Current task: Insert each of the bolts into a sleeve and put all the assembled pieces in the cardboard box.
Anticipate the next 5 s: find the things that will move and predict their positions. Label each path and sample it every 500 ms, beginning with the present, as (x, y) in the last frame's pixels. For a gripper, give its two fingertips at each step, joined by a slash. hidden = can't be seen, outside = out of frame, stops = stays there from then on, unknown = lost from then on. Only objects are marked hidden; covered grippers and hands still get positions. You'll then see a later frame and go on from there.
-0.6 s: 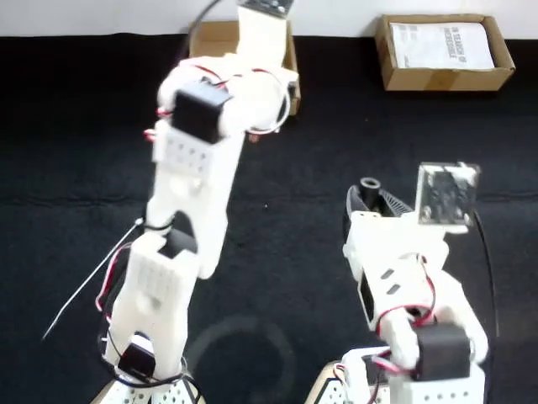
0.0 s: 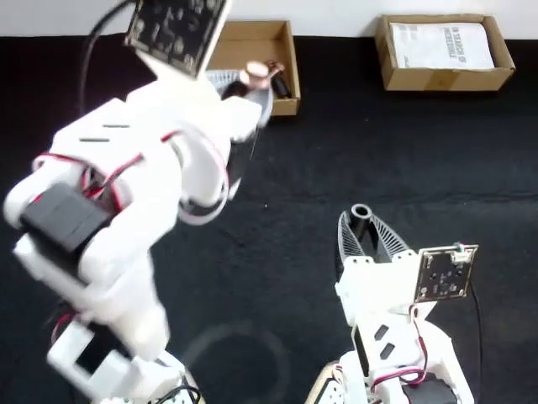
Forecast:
copper bolt: (256, 82) (304, 108) (348, 134) (371, 151) (360, 178) (346, 214) (354, 211) (367, 160) (358, 69) (309, 15) hidden
black sleeve: (360, 220) (355, 219) (352, 218) hidden (346, 222) (344, 226) (354, 218) (366, 167) (357, 75) hidden hidden
left gripper: (245, 72)/(268, 83) (295, 100)/(317, 111) (340, 127)/(361, 138) (364, 144)/(383, 155) (353, 170)/(373, 182) (328, 204)/(366, 226) (267, 219)/(319, 253) (171, 210)/(191, 222) (97, 186)/(105, 186) (76, 184)/(83, 184) (76, 196)/(83, 196)
right gripper: (345, 213)/(370, 215) (340, 212)/(365, 214) (338, 212)/(362, 214) (338, 212)/(362, 214) (335, 214)/(360, 215) (330, 217)/(356, 217) (338, 205)/(365, 207) (348, 155)/(376, 160) (338, 67)/(367, 70) (292, 16)/(317, 14) (271, 32)/(293, 28)

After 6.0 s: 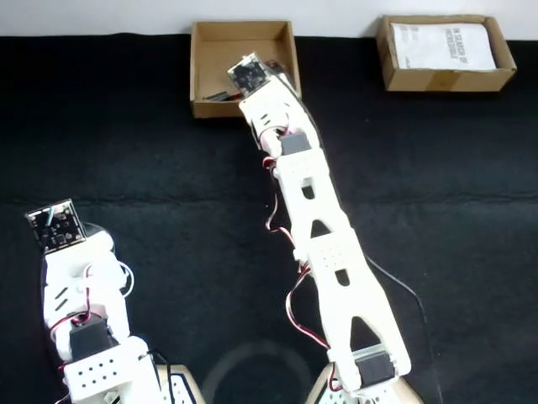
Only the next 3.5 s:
left gripper: (81, 225)/(88, 224) (82, 225)/(89, 224) (82, 226)/(90, 225) (108, 236)/(116, 236) (113, 237)/(120, 237) (123, 257)/(130, 257) (131, 273)/(138, 273) (131, 274)/(138, 274)
right gripper: (247, 92)/(263, 85) (256, 63)/(287, 55) (266, 34)/(311, 25) (317, 24)/(376, 19) (376, 157)/(437, 149) (364, 224)/(403, 220) (357, 279)/(375, 278) (367, 284)/(376, 284)

